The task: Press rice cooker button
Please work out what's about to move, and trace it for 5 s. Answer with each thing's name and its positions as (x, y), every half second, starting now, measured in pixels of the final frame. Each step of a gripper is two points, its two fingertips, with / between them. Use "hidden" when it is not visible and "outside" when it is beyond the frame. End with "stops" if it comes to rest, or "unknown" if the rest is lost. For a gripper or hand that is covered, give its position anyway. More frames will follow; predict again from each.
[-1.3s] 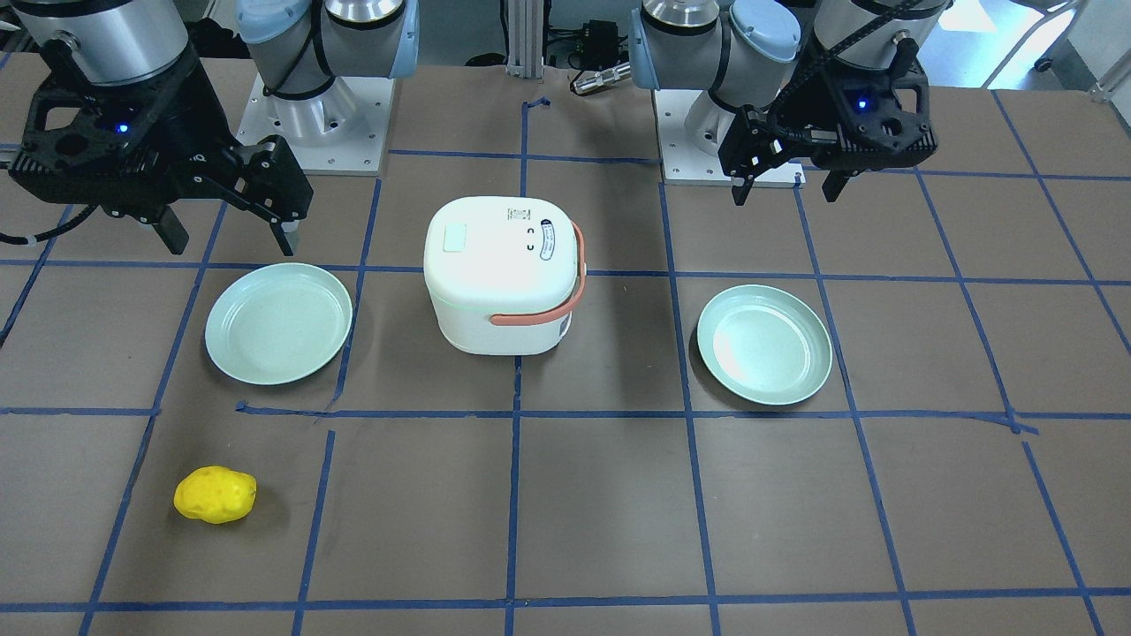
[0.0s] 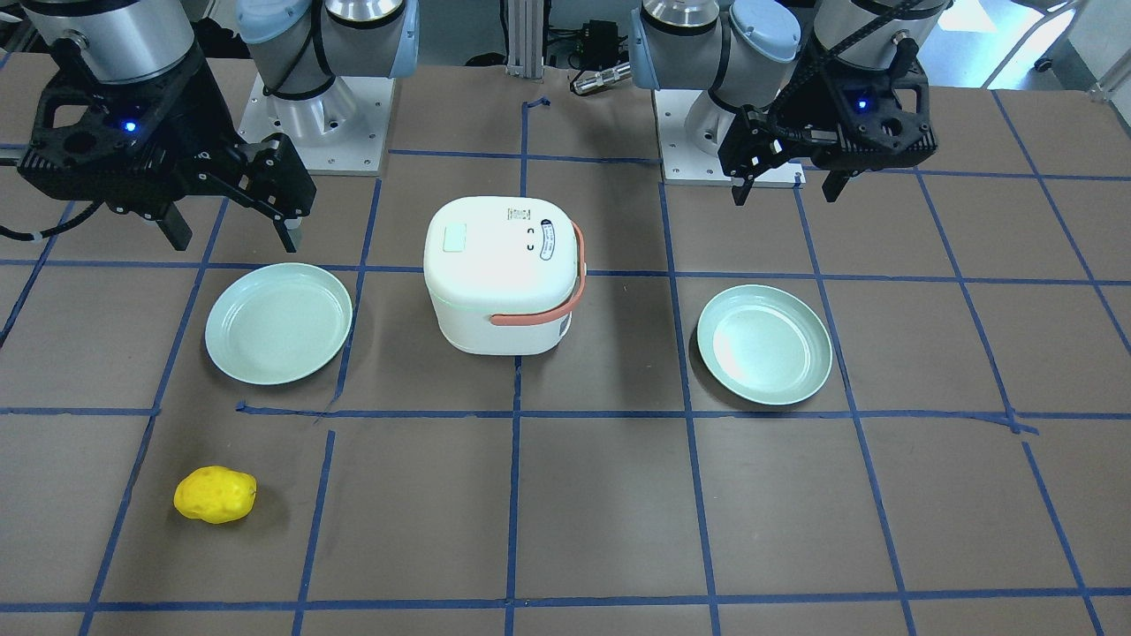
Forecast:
robot's right gripper: (289, 247)/(189, 243) (290, 248)/(197, 244) (359, 250)/(337, 249) (427, 254)/(425, 254) (448, 243)/(446, 244) (449, 243)/(446, 243) (463, 244)/(433, 246) (444, 250)/(361, 253) (334, 247)/(234, 248) (295, 243)/(190, 245) (298, 243)/(195, 244)

